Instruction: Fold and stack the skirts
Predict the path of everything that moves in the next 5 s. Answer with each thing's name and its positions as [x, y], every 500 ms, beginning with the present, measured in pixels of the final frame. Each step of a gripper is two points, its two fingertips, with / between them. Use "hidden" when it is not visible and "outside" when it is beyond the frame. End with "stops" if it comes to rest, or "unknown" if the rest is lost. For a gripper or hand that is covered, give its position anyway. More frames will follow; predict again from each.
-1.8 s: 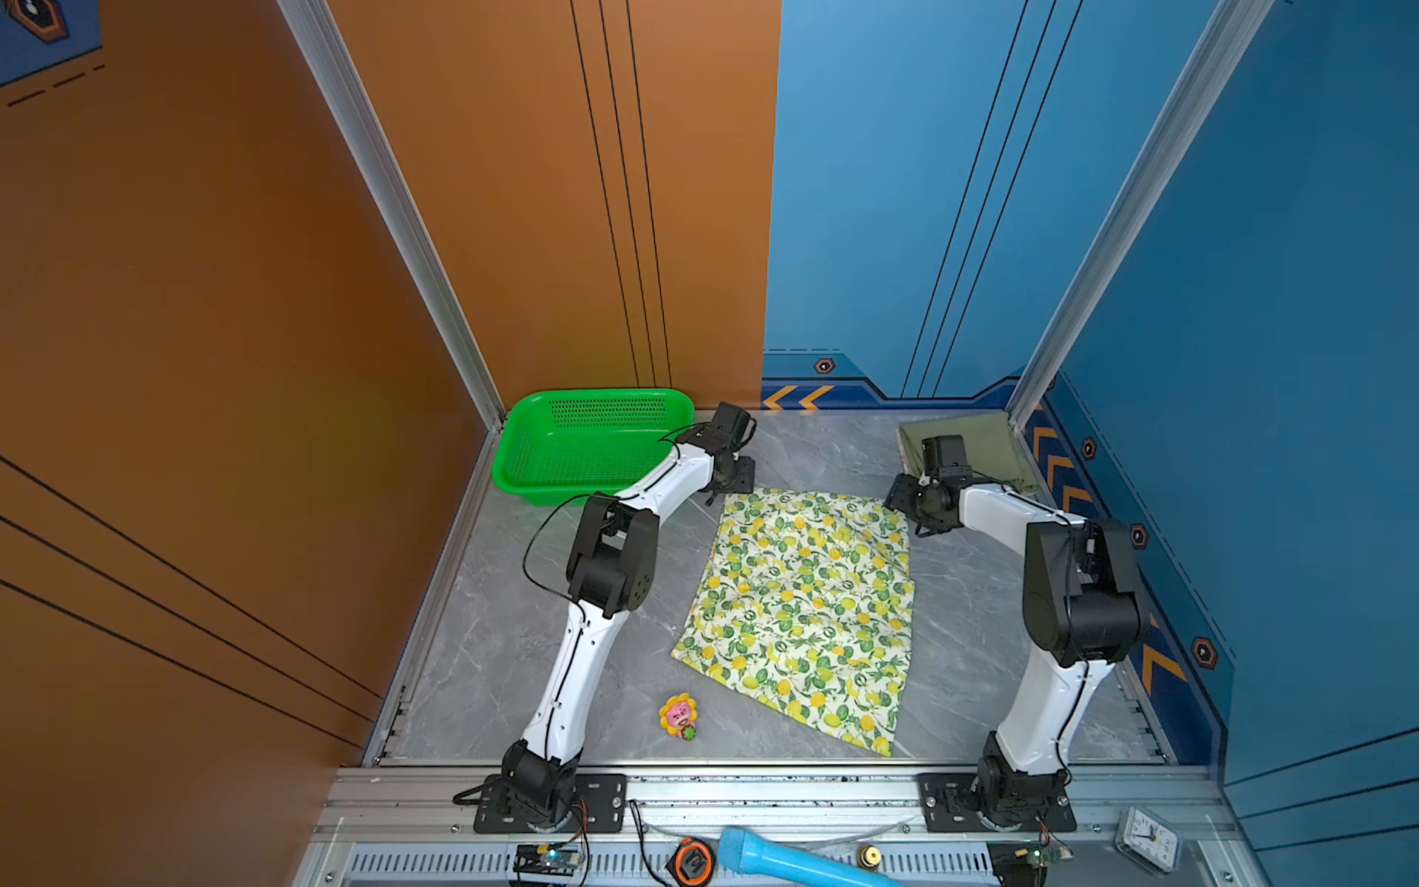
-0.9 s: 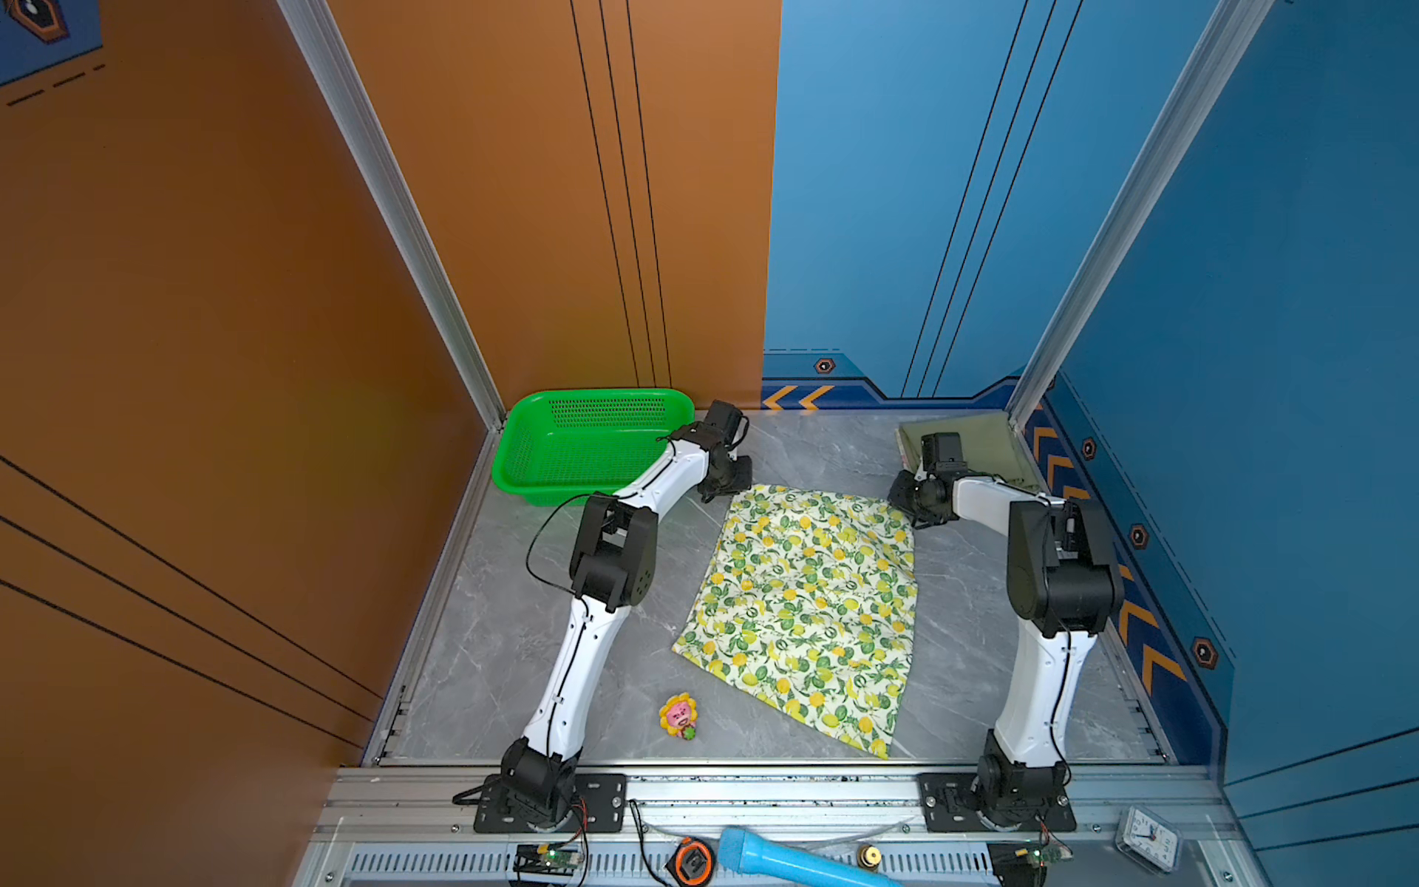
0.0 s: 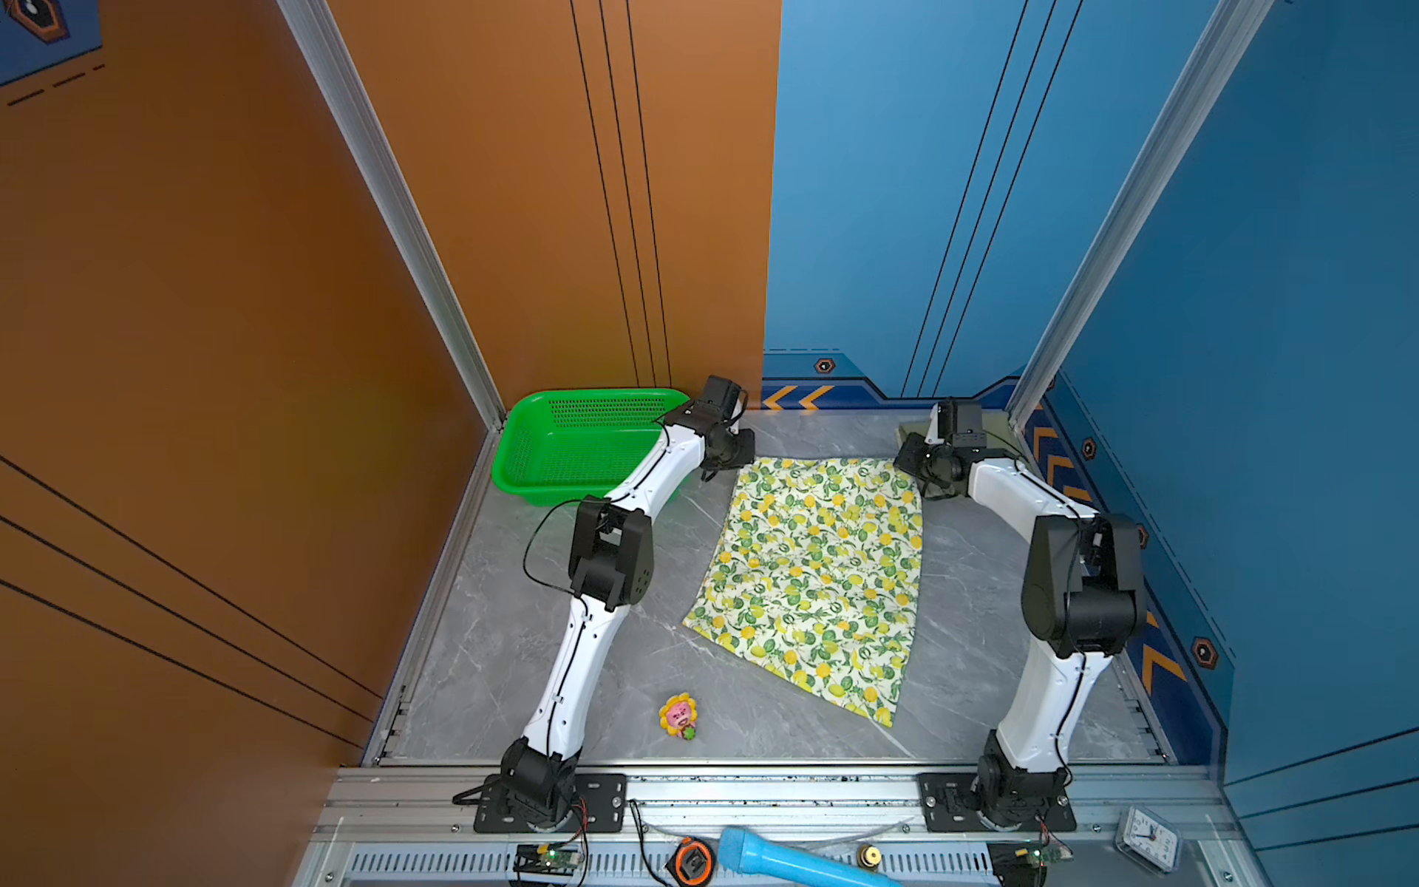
lemon-print skirt: [816, 581] [832, 578] [848, 575] [851, 574] [851, 574] [851, 574] [851, 574] [854, 565] [847, 549] [845, 565] [851, 594]
robot's left gripper: [744, 459]/[745, 459] [743, 438]/[743, 438] [731, 569]/[762, 569] [727, 567]/[759, 566] [725, 595]/[758, 589] [733, 618]/[760, 605] [752, 605]/[762, 597] [759, 595]/[760, 595] [762, 524]/[763, 524] [759, 555]/[760, 554] [755, 600]/[756, 600]
robot's right gripper: [905, 456]/[906, 456] [928, 424]/[928, 425] [937, 534]/[978, 555] [930, 584]/[966, 607] [944, 619]/[972, 645] [946, 629]/[968, 656] [945, 623]/[957, 641] [948, 624]/[948, 625] [963, 530]/[964, 531] [960, 568]/[961, 570] [946, 621]/[969, 652]

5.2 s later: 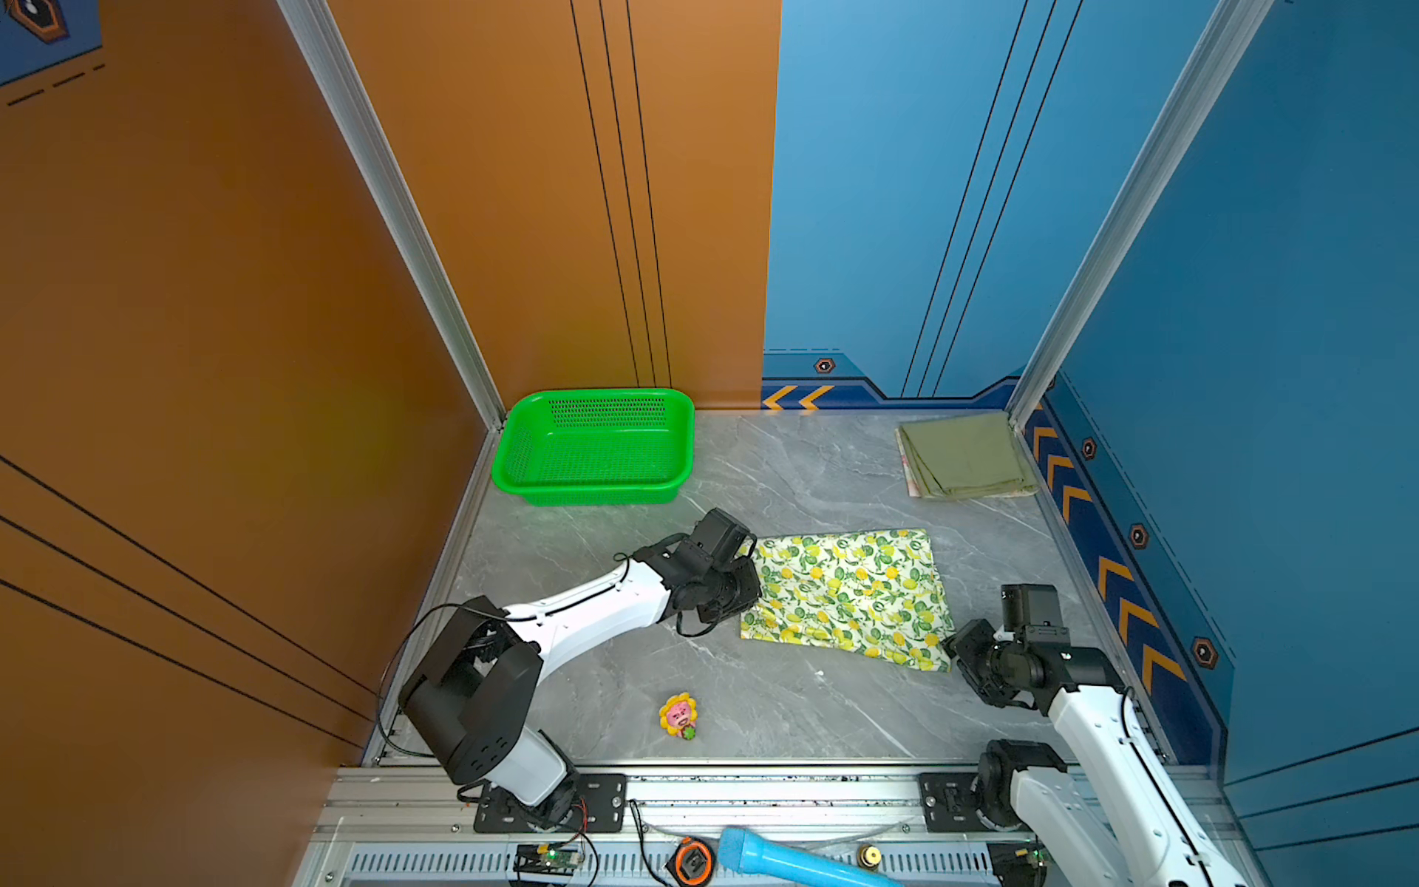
lemon-print skirt: [851, 594] [851, 594] [849, 588] [844, 578] [803, 548] stops
robot's left gripper: [756, 600]/[757, 599] [757, 602]/[758, 601] [761, 592]/[762, 592] [756, 544]/[757, 543] [748, 456]/[749, 455] [747, 496]/[748, 495] [742, 522]/[744, 521] [744, 535]/[744, 534] [738, 553]/[739, 552] stops
robot's right gripper: [942, 644]/[963, 672] [937, 668]/[950, 686] [955, 627]/[955, 628] [956, 550]/[957, 551] [944, 427]/[945, 427] [881, 477]/[902, 491] [874, 492]/[894, 507] [882, 482]/[900, 504] [883, 503]/[895, 528] [885, 496]/[893, 520] [883, 492]/[889, 508]

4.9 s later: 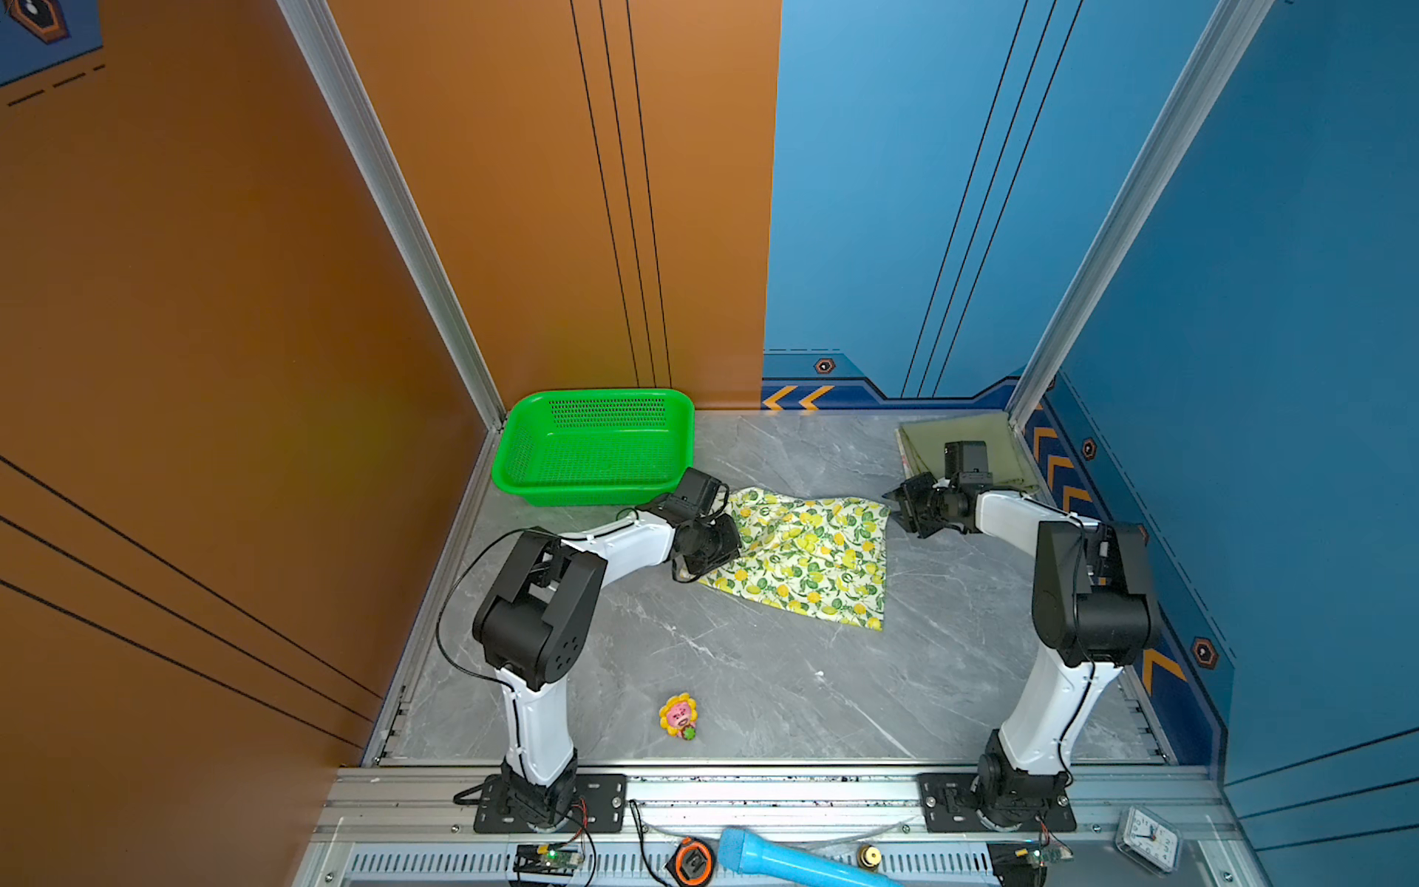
lemon-print skirt: [798, 557] [798, 557] [798, 557] [798, 557] [798, 557] [802, 549] [808, 502] [804, 511] stops
robot's left gripper: [738, 555]/[739, 554] [739, 555]/[740, 554] [740, 555]/[741, 555] [740, 555]/[741, 554] [741, 554]/[742, 553] [747, 531]/[748, 530] [747, 406]/[748, 405] [740, 470]/[741, 469] [732, 508]/[732, 508] [714, 537]/[726, 528] [707, 547]/[712, 545]
robot's right gripper: [885, 495]/[890, 512] [881, 491]/[888, 509] [883, 505]/[884, 508] [880, 498]/[889, 516] [879, 510]/[882, 518] [886, 493]/[886, 493] [910, 381]/[911, 382] [887, 451]/[888, 451] [881, 544]/[893, 550] [881, 556]/[904, 571] [882, 548]/[906, 562]

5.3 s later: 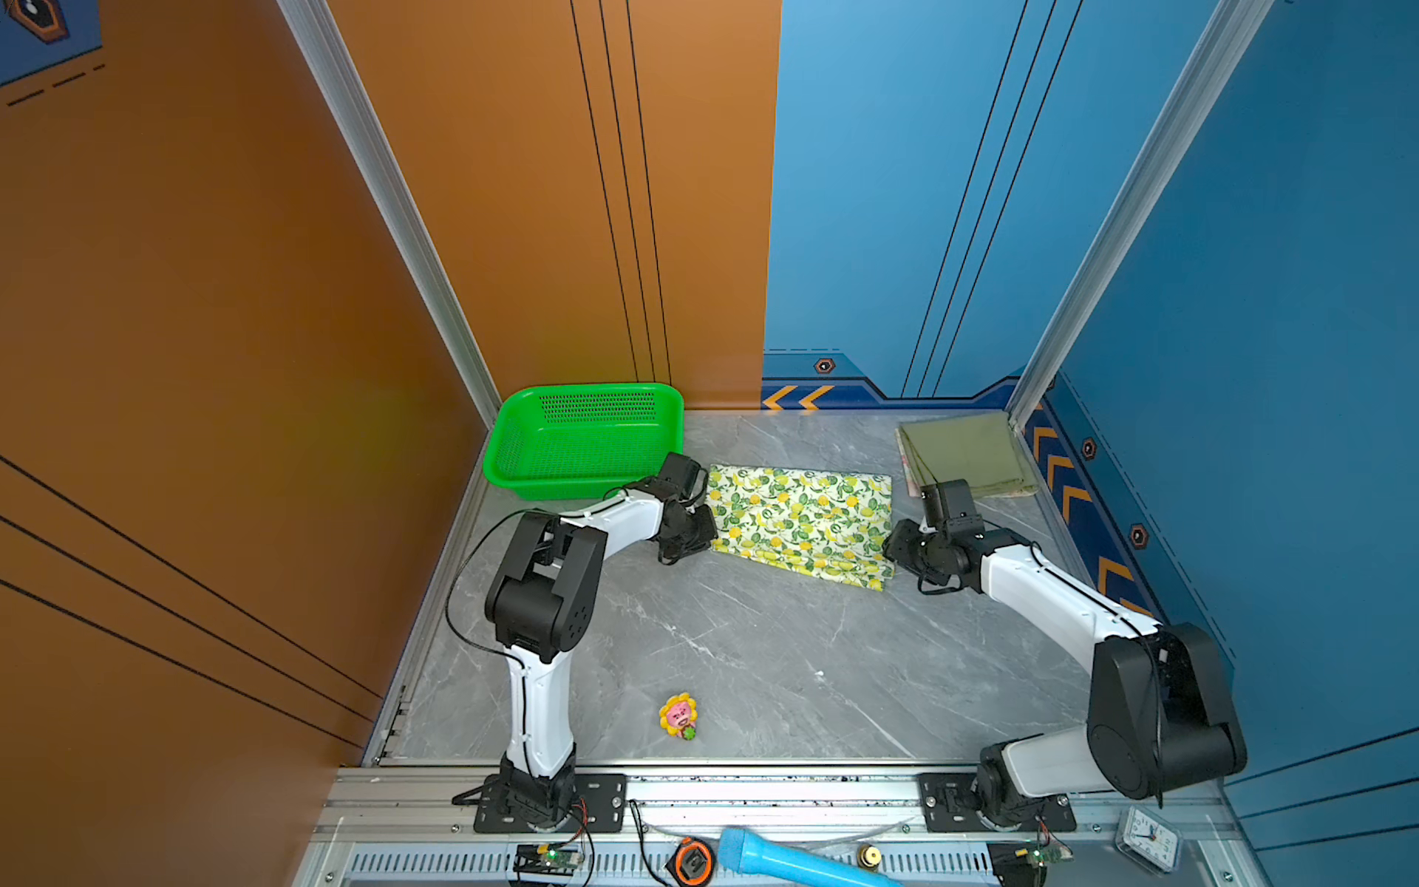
lemon-print skirt: [803, 523] [806, 535] [798, 554] [797, 553] [787, 543] [787, 552] stops
robot's left gripper: [709, 547]/[710, 547] [715, 586]/[716, 586] [712, 620]/[713, 620] [713, 615]/[714, 614] [699, 556]/[700, 556] [697, 605]/[699, 605] [680, 608]/[710, 596] [672, 599]/[704, 584] [678, 590]/[710, 575] [683, 584]/[710, 572] [699, 577]/[700, 576]
robot's right gripper: [884, 544]/[908, 558] [888, 547]/[913, 560] [891, 572]/[914, 587] [893, 570]/[894, 570] [878, 531]/[879, 532] [883, 579]/[885, 580] [881, 562]/[907, 576] [859, 538]/[888, 549] [858, 551]/[880, 555] [864, 551]/[865, 551] [855, 562]/[856, 562]

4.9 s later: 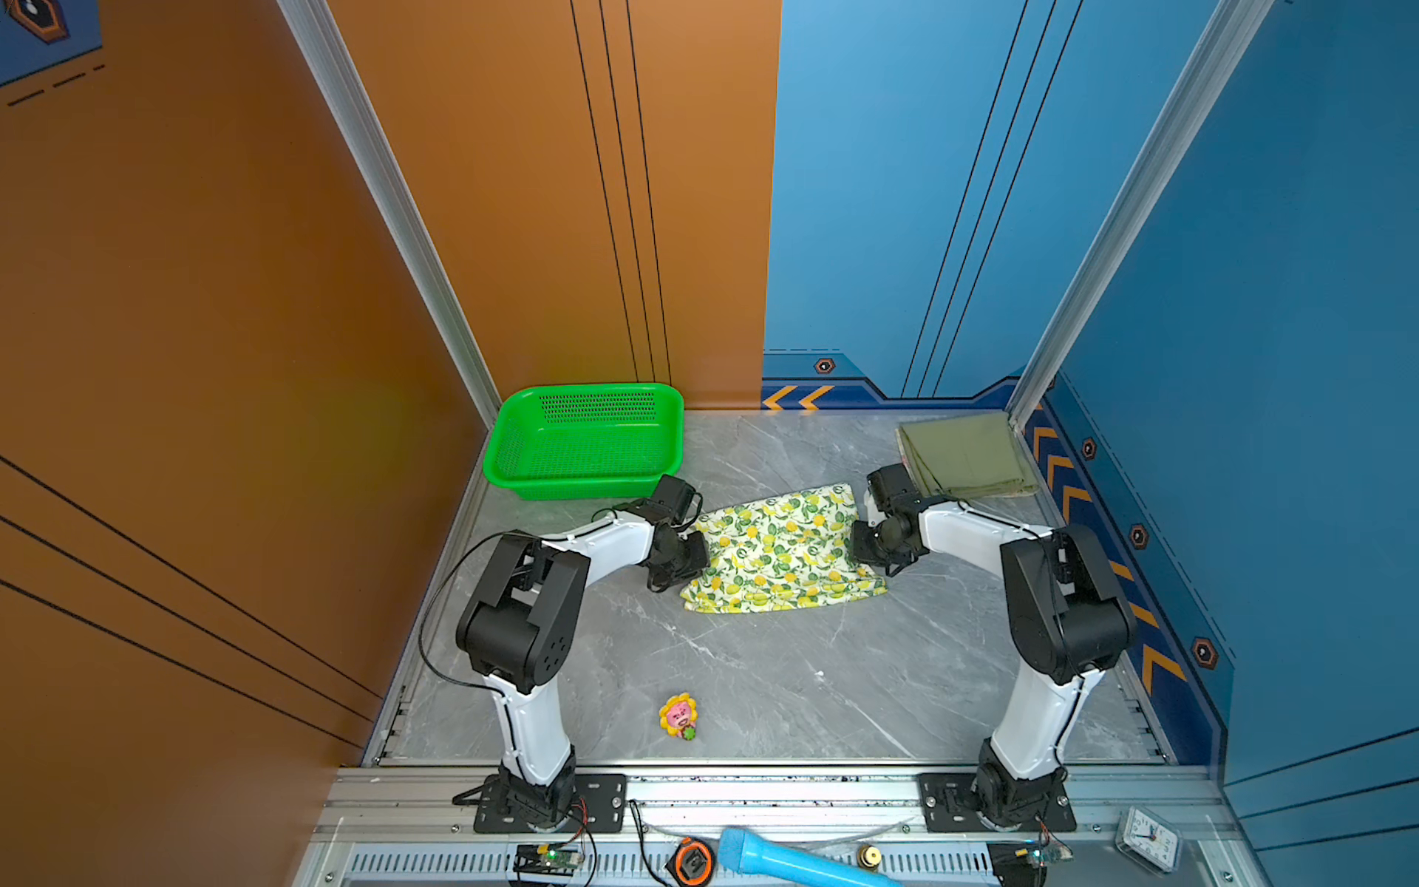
lemon-print skirt: [783, 552] [768, 577] [758, 581] [754, 591] [760, 606] [764, 607] [767, 603] [767, 594] stops
robot's left gripper: [699, 577]/[701, 576] [673, 602]/[675, 602] [659, 581]/[661, 581] [702, 559]/[704, 559] [762, 575]/[764, 576] [795, 578]/[797, 579] [797, 568]/[824, 575] [771, 539]/[802, 543] [763, 544]/[792, 547] [769, 543]/[800, 545] [746, 503]/[781, 504]
robot's right gripper: [858, 555]/[859, 556] [844, 565]/[872, 570] [822, 570]/[840, 576] [814, 575]/[816, 576] [806, 577]/[807, 577] [804, 577]/[805, 578] [814, 572]/[826, 582] [830, 580]/[851, 595] [799, 599]/[827, 608] [804, 619]/[822, 623] [813, 592]/[847, 604]

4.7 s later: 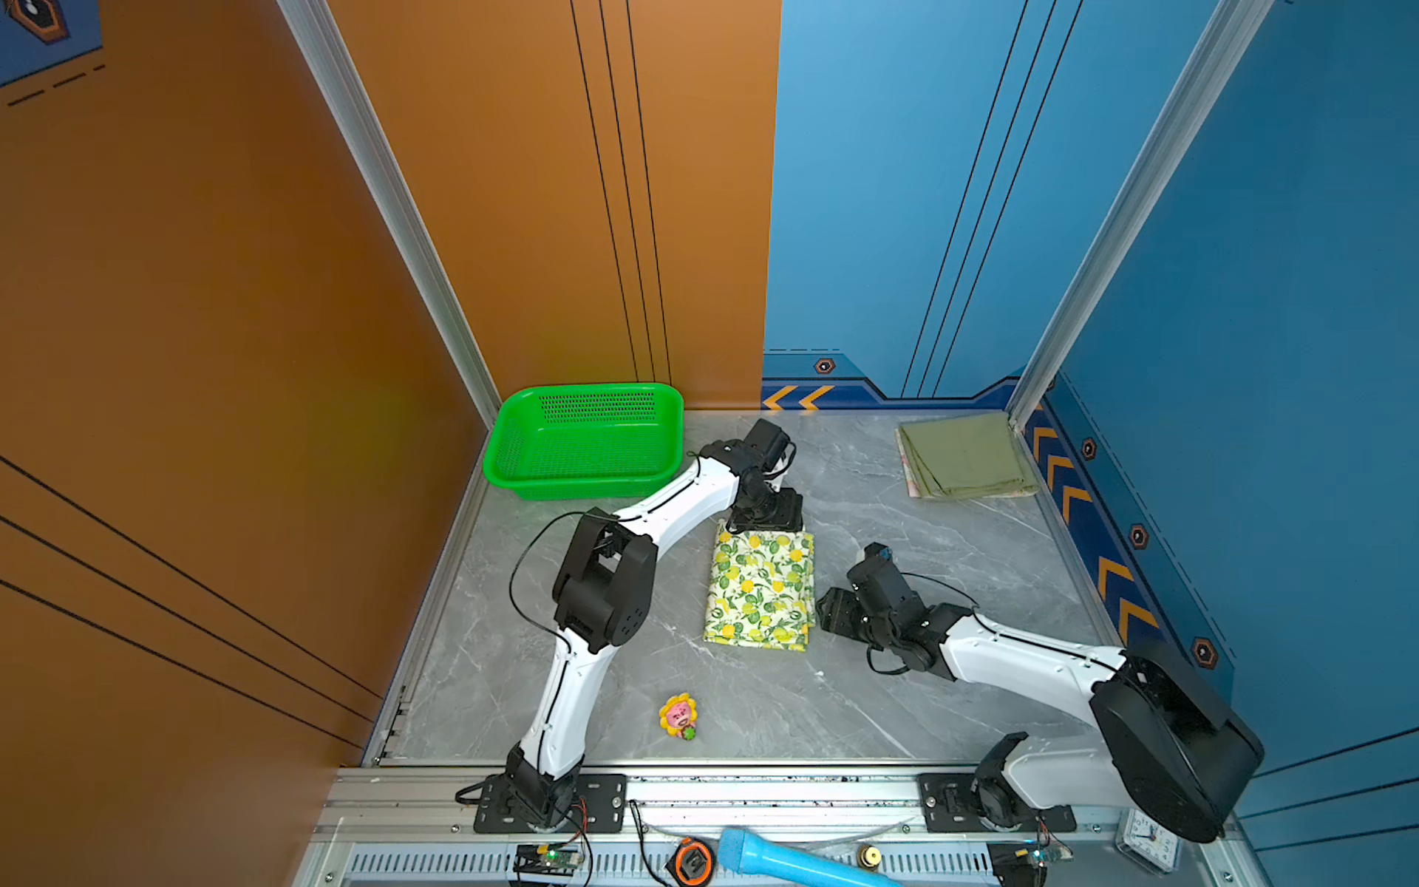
lemon-print skirt: [760, 585] [760, 585] [760, 585] [760, 585] [759, 581] [765, 579] [857, 488] [919, 429] [934, 432] [939, 449] [945, 451]
robot's left gripper: [768, 526]/[801, 526] [723, 536]/[758, 538] [707, 559]/[740, 565] [705, 564]/[737, 571] [703, 563]/[735, 571] [703, 555]/[742, 563] [694, 502]/[748, 512] [719, 522]/[765, 540] [714, 515]/[759, 527] [711, 515]/[756, 525] [692, 504]/[741, 513]
robot's right gripper: [817, 606]/[849, 616] [797, 587]/[829, 600] [789, 579]/[816, 591] [786, 576]/[811, 588] [764, 571]/[777, 579] [780, 567]/[781, 568] [874, 455]/[875, 458] [971, 390]/[972, 392] [981, 400]/[981, 403] [965, 453]/[970, 477] [990, 429]/[1006, 478]

